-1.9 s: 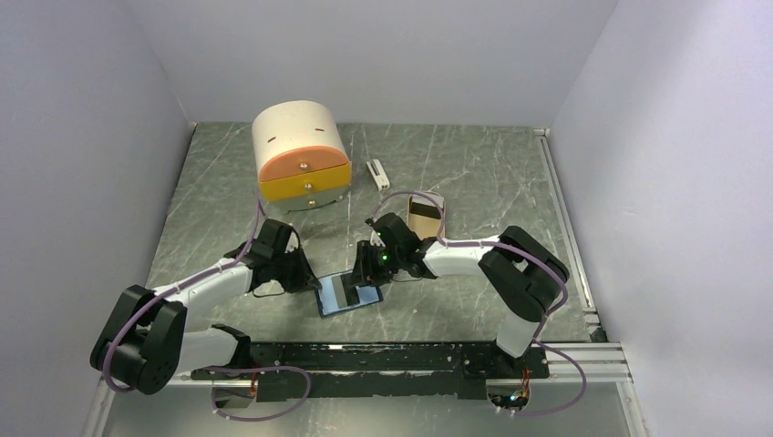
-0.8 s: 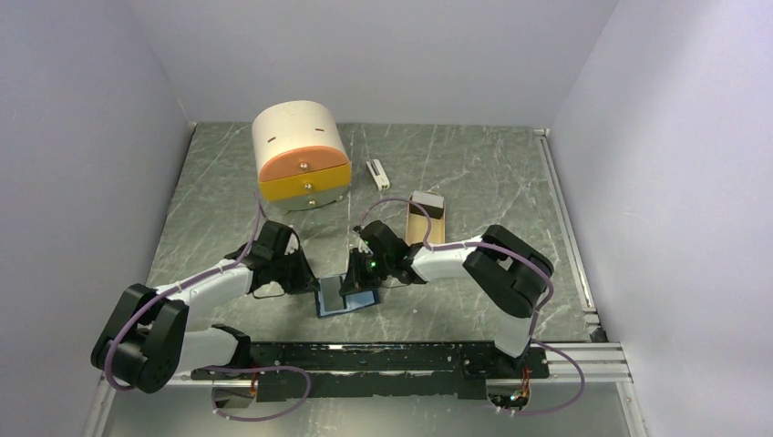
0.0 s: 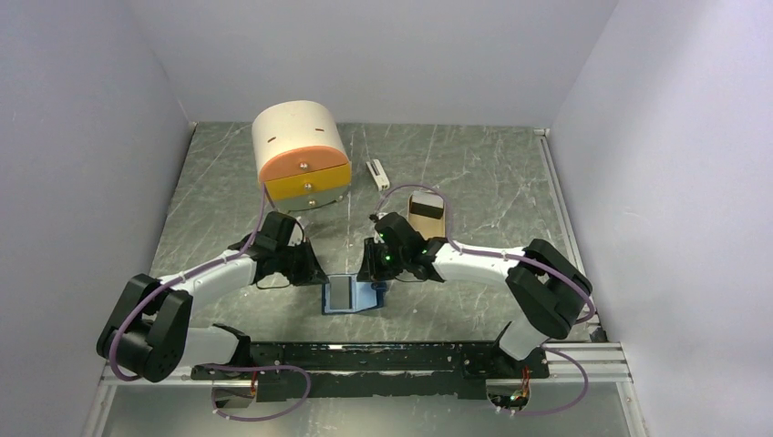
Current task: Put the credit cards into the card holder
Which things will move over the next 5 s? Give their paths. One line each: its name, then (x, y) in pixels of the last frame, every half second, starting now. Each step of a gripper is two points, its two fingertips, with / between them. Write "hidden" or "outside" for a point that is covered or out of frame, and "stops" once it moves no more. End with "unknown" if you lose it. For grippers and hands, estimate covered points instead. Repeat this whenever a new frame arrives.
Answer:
robot's left gripper: (328, 280)/(328, 280) (328, 282)/(329, 282) (329, 283)/(329, 283) (327, 285)/(328, 285) (331, 286)/(331, 285) (340, 277)/(341, 276) (340, 279)/(340, 279) (339, 274)/(340, 274) (341, 271)/(343, 270) (337, 280)/(342, 278) (334, 281)/(340, 279)

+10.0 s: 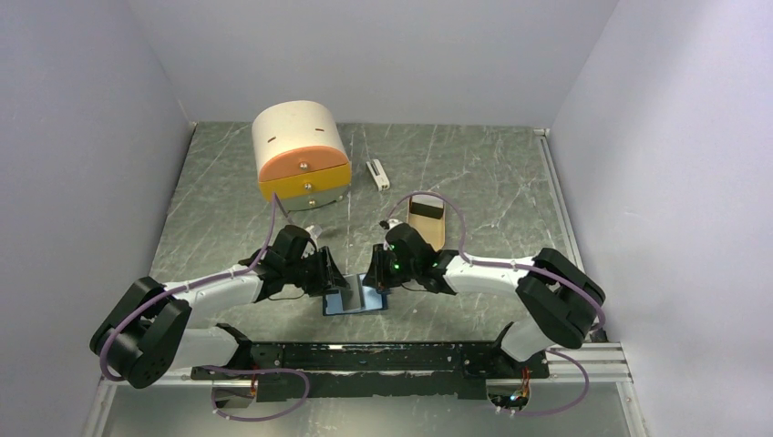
black credit card: (350, 292) (350, 293) (350, 293) hidden (371, 292) stops
robot's left gripper: (339, 290)/(349, 286) (340, 288)/(350, 284) (342, 285)/(352, 281) (355, 280)/(363, 276) (365, 279)/(374, 275) (353, 273)/(363, 270) (338, 277)/(349, 274) (334, 282)/(344, 278) stops
robot's right gripper: (363, 282)/(368, 282) (361, 291)/(364, 290) (358, 290)/(361, 290) (393, 252)/(403, 252) (413, 201)/(424, 198) (417, 205)/(428, 196) (420, 209)/(430, 196) (423, 208)/(433, 194) (426, 205)/(433, 194) (427, 201)/(433, 192) (428, 199)/(430, 195)

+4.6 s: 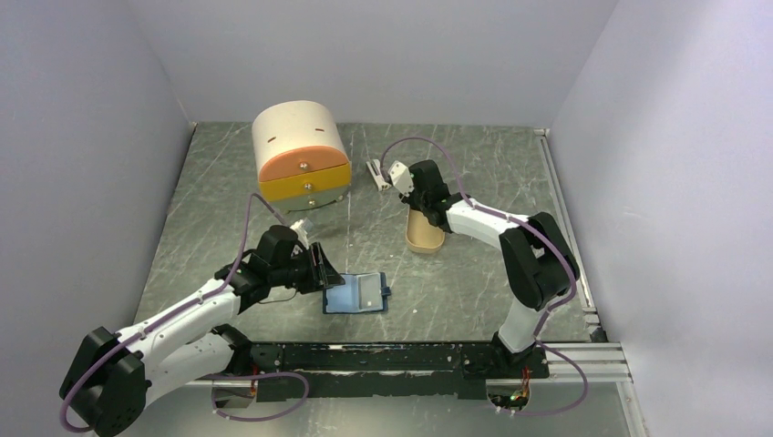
black credit card: hidden hidden hidden (374, 232) (371, 247) (363, 276) (361, 281) (360, 284) stops
robot's left gripper: (333, 284)/(343, 280) (333, 284)/(343, 281) (329, 292)/(339, 288) (325, 290)/(332, 287) (328, 296)/(329, 296) (327, 299)/(328, 299) stops
robot's right gripper: (427, 200)/(433, 192) (426, 199)/(428, 197) (406, 209)/(406, 209) (391, 210)/(391, 210) (372, 261)/(372, 261) (367, 273)/(367, 273) (365, 274)/(365, 274) (363, 279)/(363, 279) stops

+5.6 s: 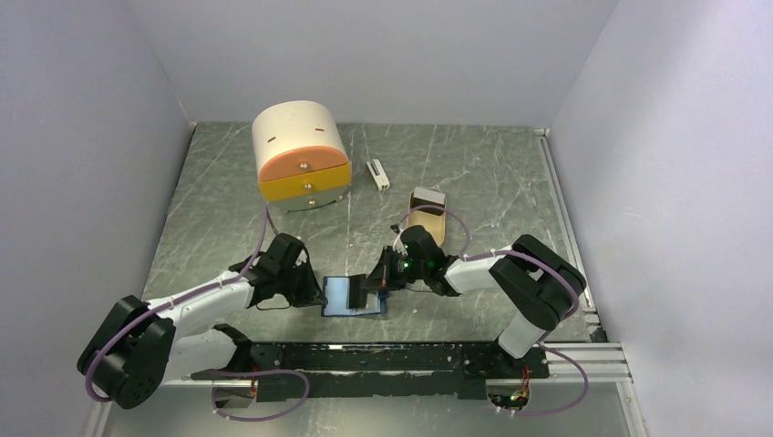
black credit card: (368, 296) (369, 299) (369, 302) (367, 301) (368, 293) (372, 288) stops
black credit card: (356, 291) (351, 296) (346, 298) (341, 297) (339, 295) (344, 291) (349, 287) (353, 285) (358, 283) stops
robot's left gripper: (325, 300)/(326, 300) (325, 300)/(326, 300) (326, 300)/(327, 300) (327, 301)/(328, 300) (327, 303)/(328, 303) (332, 294)/(334, 293) (339, 287)/(341, 286) (344, 287)/(346, 286) (354, 283)/(354, 283) (352, 279)/(353, 279) (360, 281)/(360, 281)
robot's right gripper: (362, 286)/(362, 286) (352, 292)/(353, 292) (357, 288)/(364, 289) (347, 295)/(354, 296) (342, 290)/(348, 291) (355, 285)/(362, 285) (360, 288)/(365, 288) (362, 290)/(366, 289) (365, 287)/(369, 287) (374, 274)/(378, 274) (372, 278)/(376, 278)

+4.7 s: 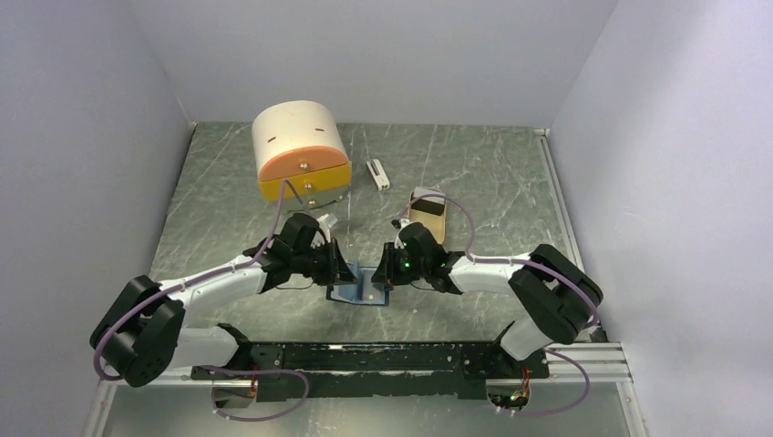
black credit card: (428, 206) (428, 206) hidden hidden hidden hidden hidden hidden hidden (407, 211) (388, 241)
robot's left gripper: (356, 281)/(356, 281) (360, 283)/(360, 283) (343, 285)/(344, 284) (330, 286)/(335, 284) (340, 278)/(346, 276) (344, 281)/(349, 280) (344, 281)/(348, 280) (344, 280)/(348, 278) (340, 281)/(344, 280) (334, 287)/(336, 286) (332, 291)/(333, 291)
robot's right gripper: (373, 279)/(377, 279) (372, 278)/(376, 278) (385, 265)/(394, 264) (398, 212)/(410, 206) (421, 210)/(431, 198) (427, 208)/(435, 194) (431, 202)/(436, 193) (432, 200)/(434, 198) (430, 203)/(430, 203) (416, 207)/(416, 207) (389, 254)/(389, 254)

